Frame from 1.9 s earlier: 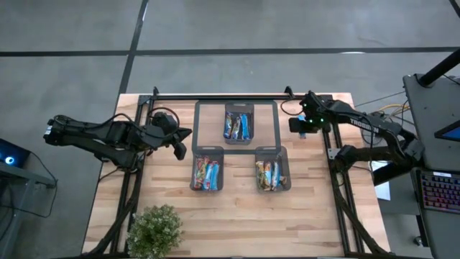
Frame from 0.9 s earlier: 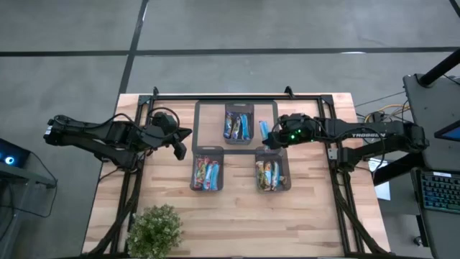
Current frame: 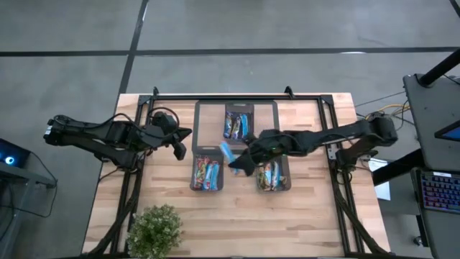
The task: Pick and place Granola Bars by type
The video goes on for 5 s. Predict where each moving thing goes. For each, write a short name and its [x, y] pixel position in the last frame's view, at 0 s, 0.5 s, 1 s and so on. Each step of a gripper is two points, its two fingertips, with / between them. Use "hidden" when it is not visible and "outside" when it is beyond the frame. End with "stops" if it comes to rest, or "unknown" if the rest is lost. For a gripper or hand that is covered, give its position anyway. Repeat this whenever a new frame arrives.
light blue granola bar: [229, 158] [211, 165] [209, 170] [211, 166] [211, 168] [211, 170] stops
robot's left gripper: [191, 130]/[191, 130] [189, 129]/[189, 129] [188, 128]/[188, 128] [188, 128]/[188, 128] [188, 128]/[188, 128] [188, 128]/[188, 128] [188, 128]/[188, 128] [188, 128]/[188, 128] [187, 129]/[187, 129] [187, 124]/[188, 126] [184, 117]/[189, 124]
robot's right gripper: [230, 165]/[230, 164] [211, 172]/[212, 171] [207, 176]/[209, 175] [207, 172]/[209, 172] [208, 172]/[210, 172] [207, 172]/[213, 172] [207, 172]/[213, 172] [211, 170]/[213, 169] [223, 163]/[223, 163] [260, 135]/[260, 135] [276, 127]/[276, 127]

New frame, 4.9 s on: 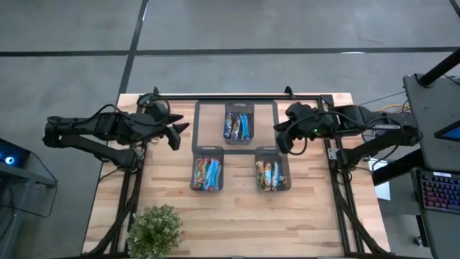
robot's left gripper: [183, 117]/[189, 123] [185, 111]/[190, 117] [181, 100]/[187, 105] [170, 109]/[177, 111] [162, 120]/[170, 121] [152, 130]/[160, 132] stops

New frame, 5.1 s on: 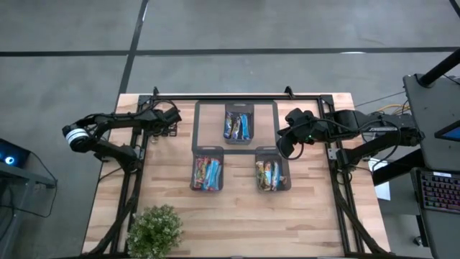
gold granola bar: [155, 129] [155, 129] [155, 129] [155, 129] [156, 129] [157, 129] [157, 129] [157, 129] [157, 129] [159, 127] [165, 121]
robot's left gripper: [153, 131]/[160, 131] [150, 131]/[158, 132] [151, 134]/[158, 134] [152, 134]/[159, 134] [154, 134]/[162, 133] [153, 133]/[160, 133] [154, 134]/[160, 134] [155, 135]/[159, 135] [154, 136]/[158, 136] [155, 134]/[159, 134] [161, 127]/[165, 126]

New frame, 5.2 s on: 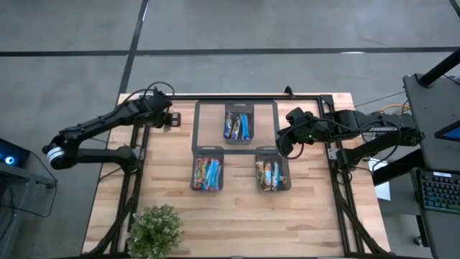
gold granola bar: [167, 119] [190, 123] [219, 132] [245, 140] [255, 148] [259, 160] [265, 165] [270, 166] stops
robot's left gripper: [166, 123]/[170, 123] [192, 124]/[195, 125] [218, 136]/[221, 138] [241, 144]/[244, 146] [253, 152]/[256, 153] [257, 165]/[260, 166] [267, 172]/[270, 173] [273, 170]/[276, 169] [276, 171]/[279, 171] [273, 167]/[276, 167] [269, 169]/[272, 168]
robot's right gripper: [278, 132]/[278, 132] [278, 132]/[278, 132] [286, 135]/[286, 135] [304, 130]/[304, 130] [307, 131]/[307, 131] stops

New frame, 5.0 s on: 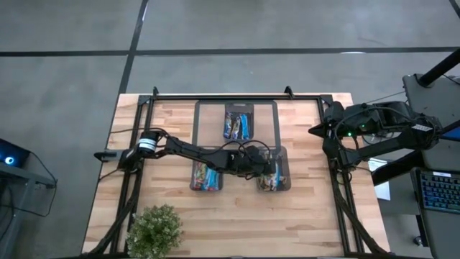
robot's left gripper: [269, 169]/[272, 168] [269, 168]/[272, 168] [269, 168]/[272, 167] [268, 169]/[273, 168] [267, 169]/[274, 169] [269, 170]/[275, 170] [287, 166]/[287, 167] [293, 172]/[293, 172] [284, 180]/[284, 180] [256, 167]/[256, 167] [217, 159]/[217, 159]
robot's right gripper: [309, 132]/[309, 132] [309, 132]/[309, 132] [309, 131]/[309, 131] [309, 131]/[309, 131] [309, 132]/[309, 131] [309, 132]/[309, 131] [309, 131]/[309, 131] [309, 131]/[309, 131] [305, 129]/[305, 129] [292, 125]/[292, 125] [278, 141]/[278, 141]

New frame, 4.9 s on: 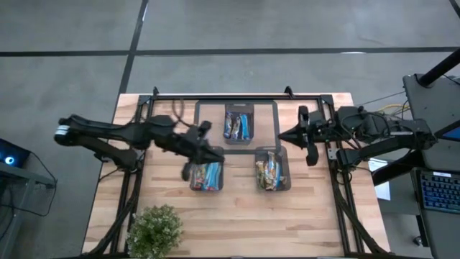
robot's left gripper: [225, 159]/[225, 159] [209, 154]/[209, 154] [205, 125]/[205, 125] [199, 127]/[199, 127] [196, 139]/[196, 139] [193, 140]/[193, 140] [192, 140]/[192, 140] [189, 145]/[189, 145] [182, 145]/[182, 145] [179, 144]/[179, 144] [182, 147]/[182, 147]
robot's right gripper: [279, 135]/[279, 135] [279, 146]/[279, 146] [280, 129]/[280, 129] [275, 129]/[275, 129] [274, 130]/[274, 130] [278, 129]/[278, 129] [278, 139]/[278, 139] [284, 141]/[284, 141] [288, 142]/[288, 142] [292, 140]/[292, 140] [292, 140]/[292, 140]

